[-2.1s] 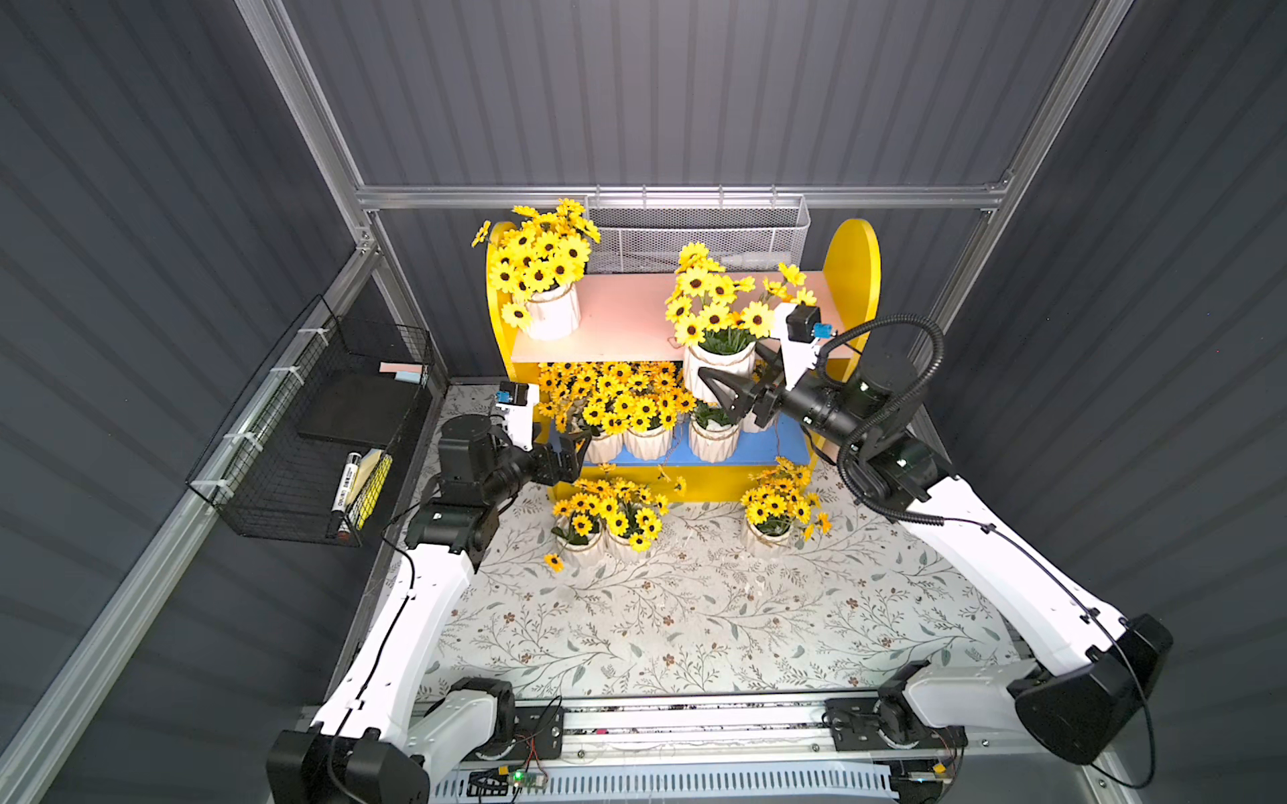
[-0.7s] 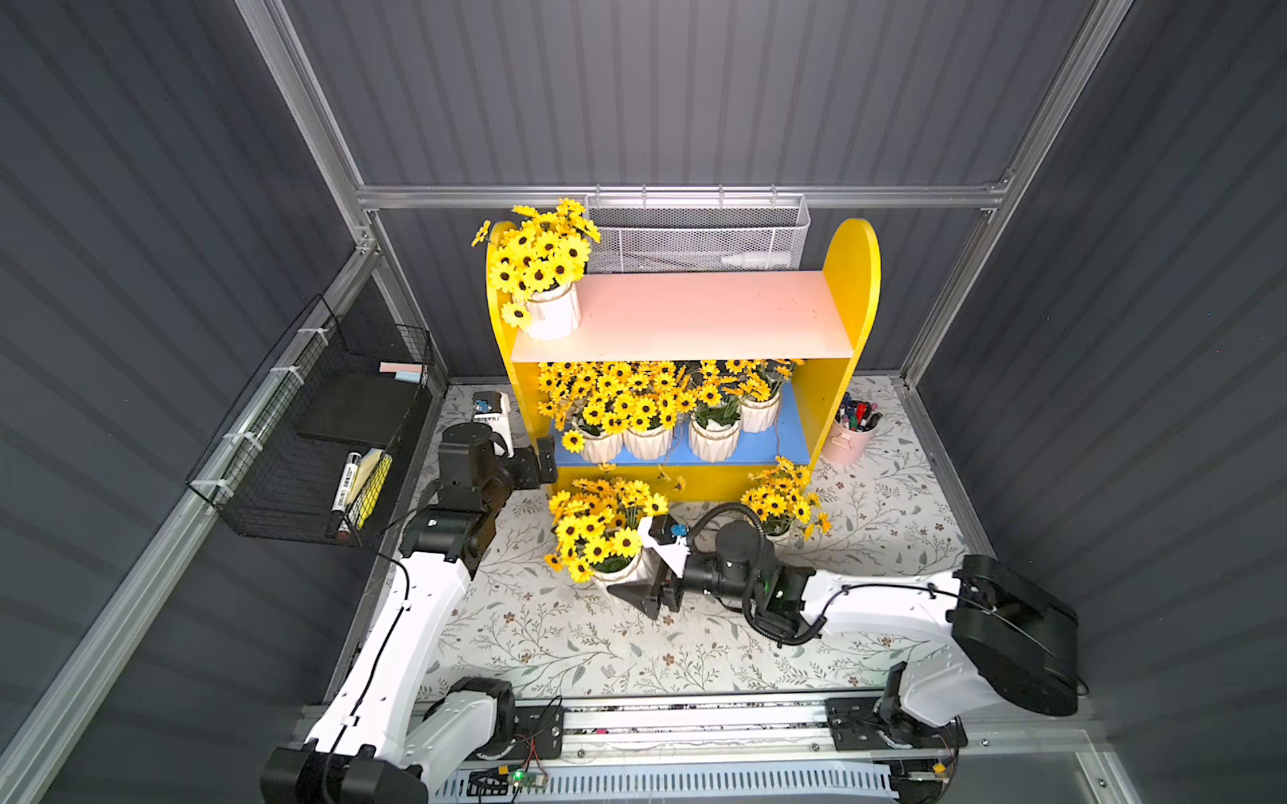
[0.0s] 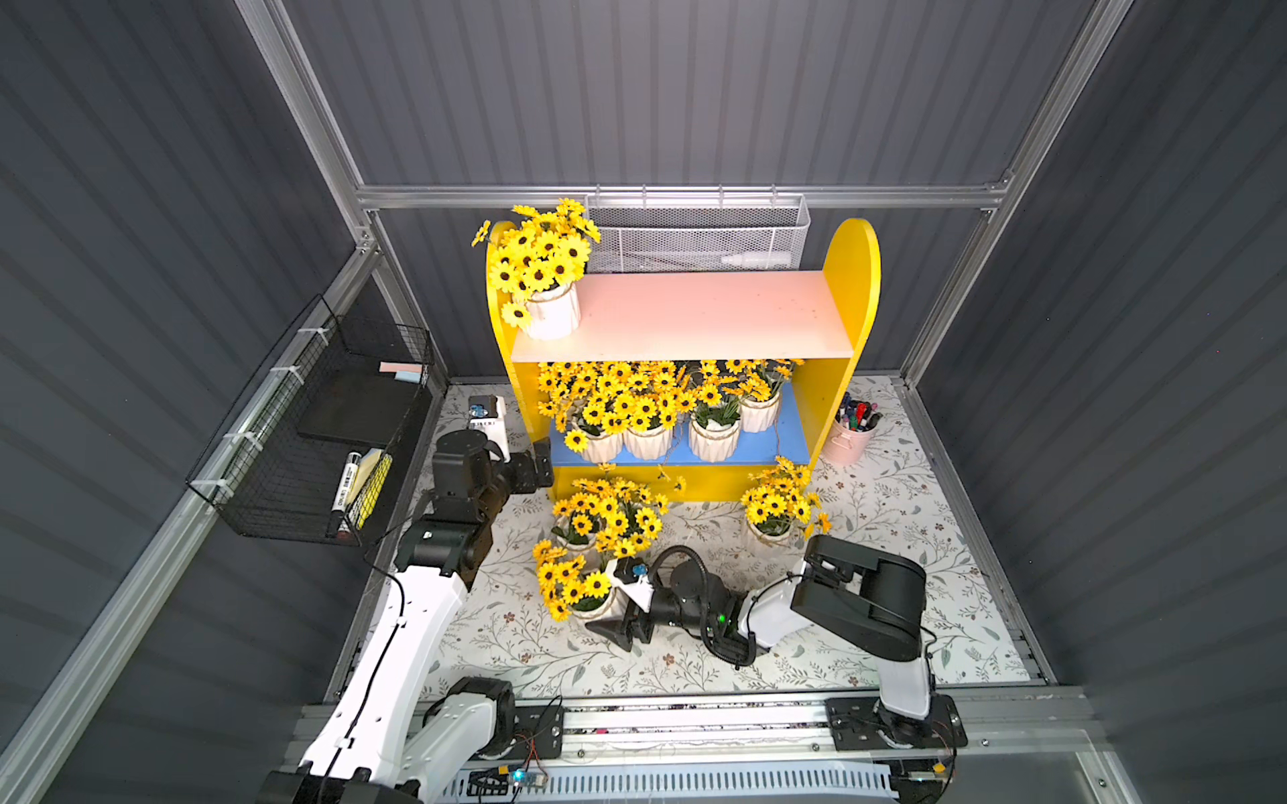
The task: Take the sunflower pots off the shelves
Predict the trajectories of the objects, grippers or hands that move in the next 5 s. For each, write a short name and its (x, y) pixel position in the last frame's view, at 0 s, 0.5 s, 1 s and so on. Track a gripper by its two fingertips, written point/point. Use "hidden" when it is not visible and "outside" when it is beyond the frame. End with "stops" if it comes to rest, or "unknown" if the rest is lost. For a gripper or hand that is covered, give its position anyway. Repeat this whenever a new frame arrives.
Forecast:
large white sunflower pot: (577, 583) (605, 589) (600, 579) (591, 573) stops
large white sunflower pot: (541, 269) (541, 269) (541, 269) (541, 269) (541, 269) (541, 269) (541, 269) (539, 266) (565, 259) (574, 256) (578, 254)
robot's left gripper: (492, 439)/(548, 438) (498, 438)/(553, 438) (506, 440)/(560, 441) (507, 439)/(561, 440) (546, 395)/(603, 413) (550, 332)/(615, 349) (536, 317)/(601, 333) (516, 307)/(581, 316) (544, 304)/(606, 317) stops
robot's right gripper: (588, 624)/(602, 578) (609, 631)/(629, 582) (637, 632)/(658, 586) (605, 617)/(624, 578) (632, 619)/(657, 571) (664, 607)/(695, 562) (680, 598)/(713, 554) stops

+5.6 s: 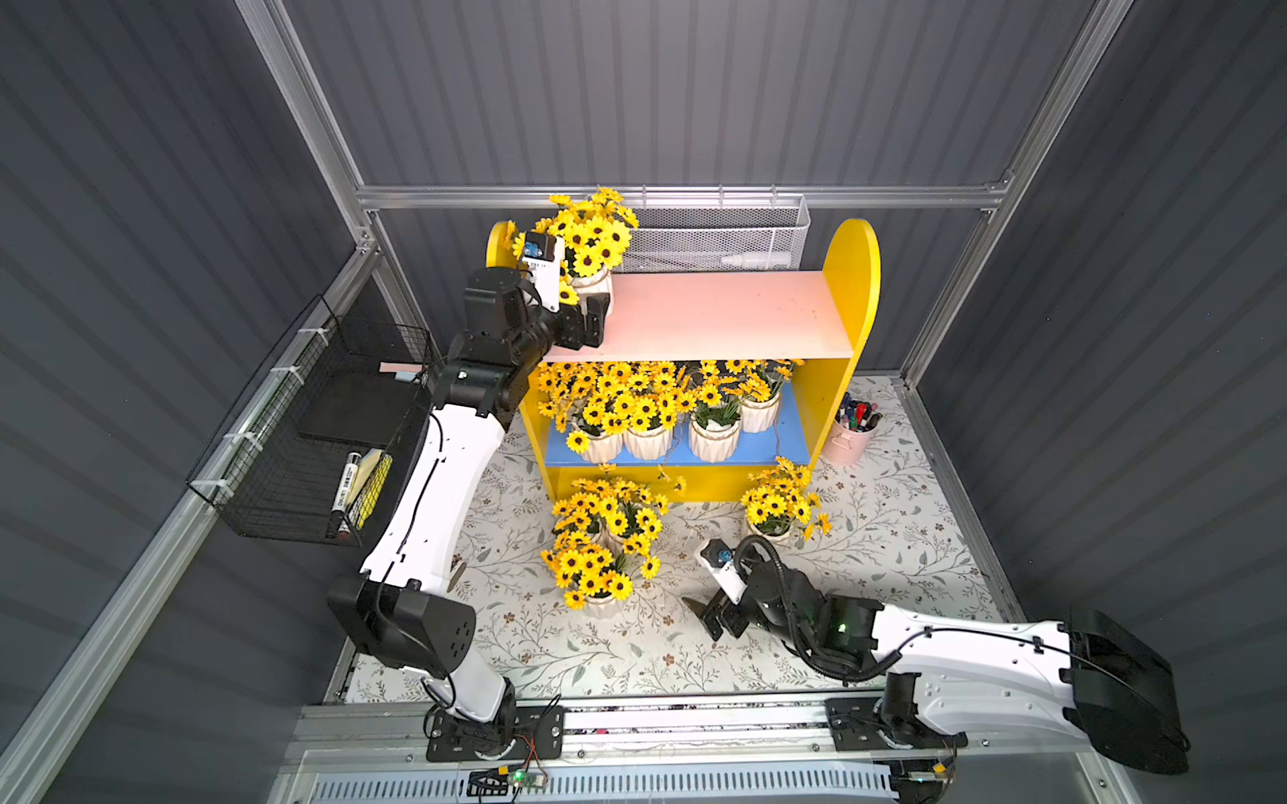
large white sunflower pot: (583, 251) (585, 251) (586, 252) (589, 255) (604, 260) (636, 271) (685, 354) (734, 513) (771, 598) (813, 592) (828, 583)
robot's left gripper: (550, 281)/(606, 295) (555, 267)/(610, 282) (566, 268)/(616, 283) (571, 267)/(619, 285) (591, 275)/(636, 297) (628, 282)/(672, 313) (678, 359)/(715, 401) (705, 498)/(732, 547) (746, 575)/(766, 626) (793, 561)/(817, 606) (796, 564)/(818, 612)
robot's right gripper: (685, 596)/(718, 554) (685, 593)/(719, 551) (686, 591)/(719, 550) (686, 591)/(719, 549) (708, 542)/(750, 512) (721, 529)/(763, 503) (749, 509)/(793, 490) (814, 491)/(865, 494) (820, 491)/(868, 498) (844, 472)/(892, 486) (843, 471)/(889, 483)

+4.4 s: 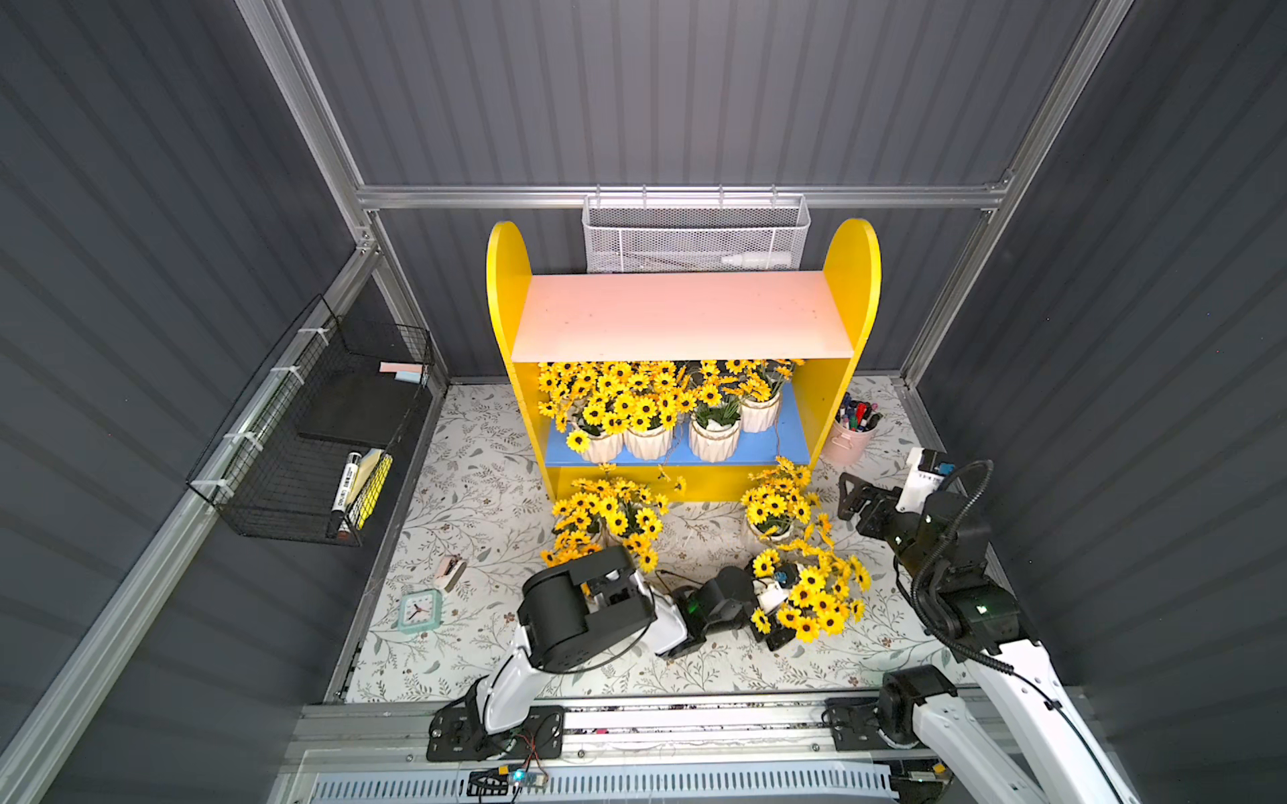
robot's left gripper: (786, 564)/(809, 610) (801, 562)/(824, 608) (763, 566)/(785, 615) (715, 493)/(748, 543) (553, 427)/(606, 450) (541, 453)/(595, 469) (540, 452)/(594, 468) (539, 451)/(594, 467) (539, 451)/(593, 467) (542, 451)/(596, 468) (557, 452)/(608, 471)
robot's right gripper: (843, 475)/(891, 487) (842, 471)/(889, 483) (840, 479)/(886, 491) (806, 479)/(840, 483) (729, 464)/(773, 452) (700, 440)/(743, 425) (692, 432)/(734, 416) (687, 424)/(730, 411) (683, 430)/(724, 416) (687, 438)/(728, 422) (693, 442)/(734, 425)

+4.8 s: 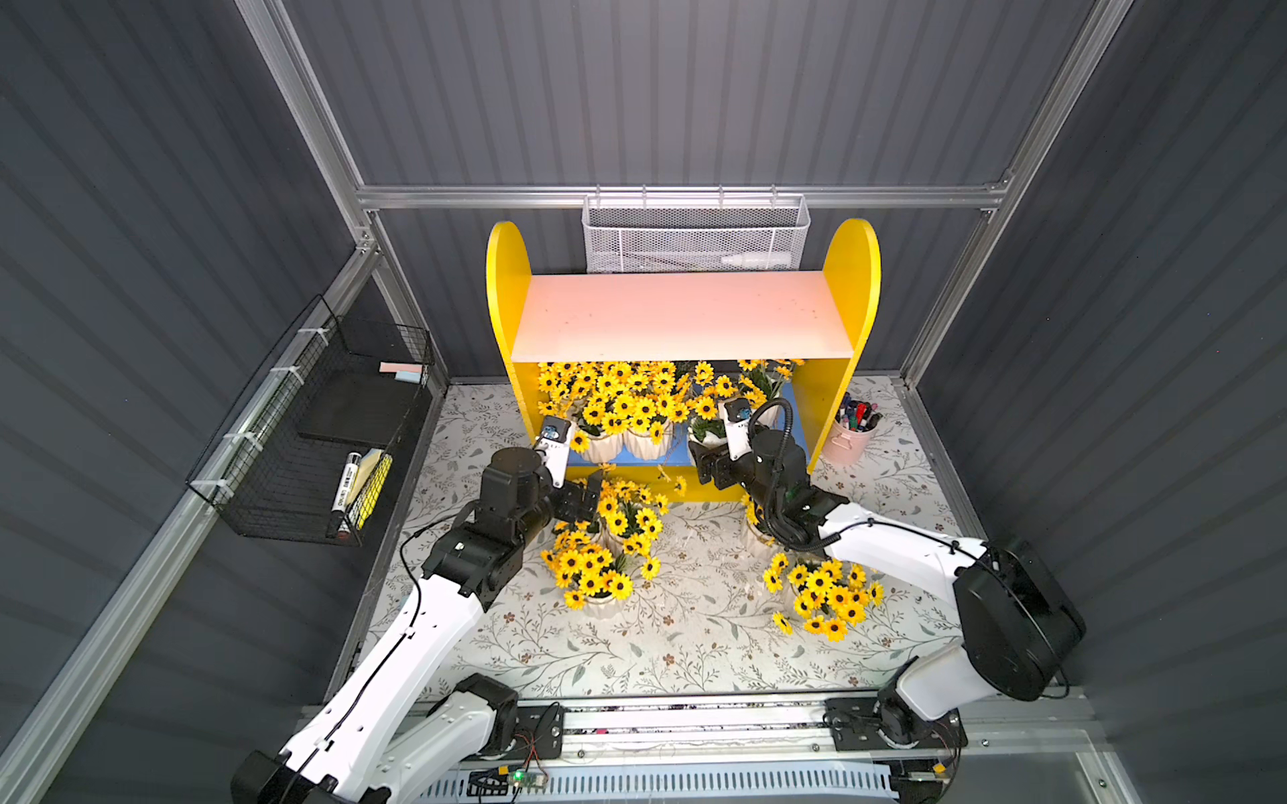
small ribbed sunflower pot: (712, 426) (712, 435) (709, 456) (699, 493) (688, 521) stops
robot's left gripper: (549, 451)/(602, 469) (561, 453)/(612, 473) (573, 455)/(622, 476) (576, 456)/(624, 478) (576, 457)/(624, 479) (577, 457)/(625, 479) (580, 458)/(628, 481) (550, 449)/(604, 467) (534, 447)/(591, 461) (561, 451)/(614, 472) (561, 451)/(614, 472)
robot's right gripper: (691, 442)/(732, 425) (694, 443)/(735, 425) (689, 475)/(729, 452) (681, 528)/(719, 501) (671, 547)/(708, 522) (659, 543)/(696, 520) (667, 542)/(708, 517) (688, 551)/(729, 520) (658, 468)/(700, 441) (634, 442)/(673, 416) (625, 432)/(663, 407)

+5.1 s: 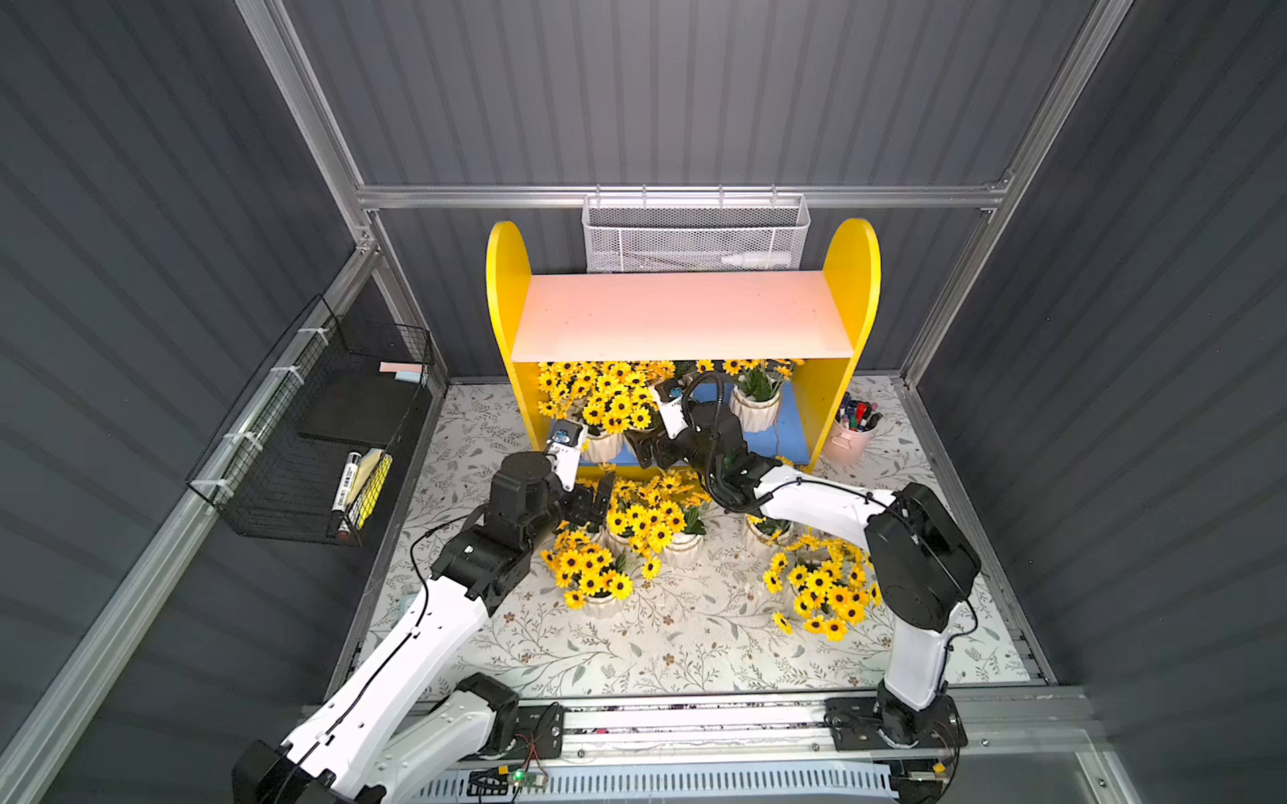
small ribbed sunflower pot: (641, 412) (646, 415) (658, 420) (658, 420) (670, 428) (687, 470) (685, 560) (663, 583) (651, 579) stops
robot's right gripper: (625, 432)/(662, 407) (628, 431)/(662, 408) (644, 438)/(684, 413) (639, 434)/(677, 411) (650, 444)/(686, 419) (663, 463)/(700, 433) (664, 583)/(696, 537) (645, 602)/(677, 564) (624, 589)/(659, 553) (633, 597)/(668, 557) (679, 622)/(712, 586)

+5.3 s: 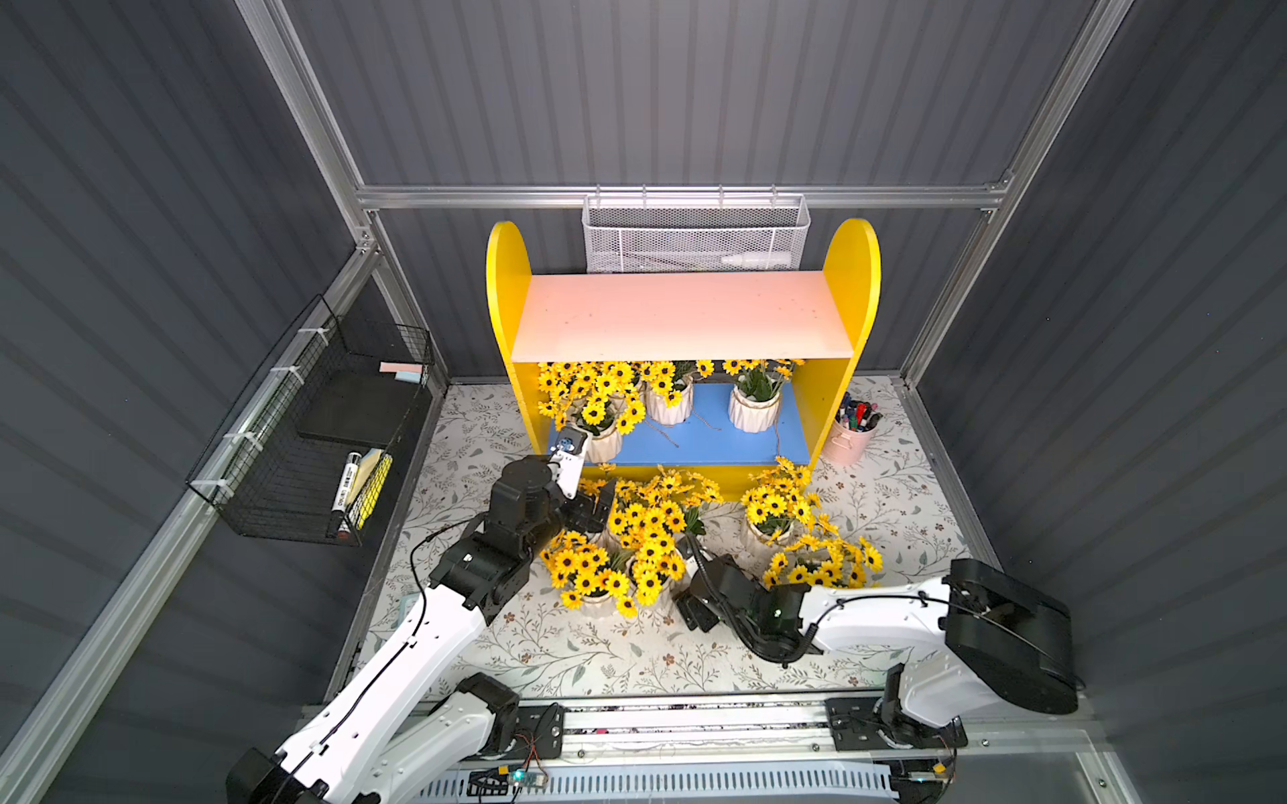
robot's left gripper: (564, 455)/(616, 478) (563, 454)/(615, 478) (545, 450)/(600, 470) (566, 439)/(617, 451) (576, 432)/(625, 439) (579, 429)/(627, 435) (583, 419)/(630, 425) (587, 420)/(628, 428) (583, 430)/(625, 438) (579, 439)/(621, 449) (583, 442)/(625, 454)
robot's right gripper: (674, 591)/(705, 565) (649, 600)/(677, 571) (679, 591)/(714, 555) (740, 471)/(791, 457) (750, 461)/(799, 450) (753, 462)/(801, 450) (754, 468)/(803, 456) (757, 471)/(806, 459) (757, 474)/(805, 462) (741, 447)/(791, 441) (736, 415)/(784, 414)

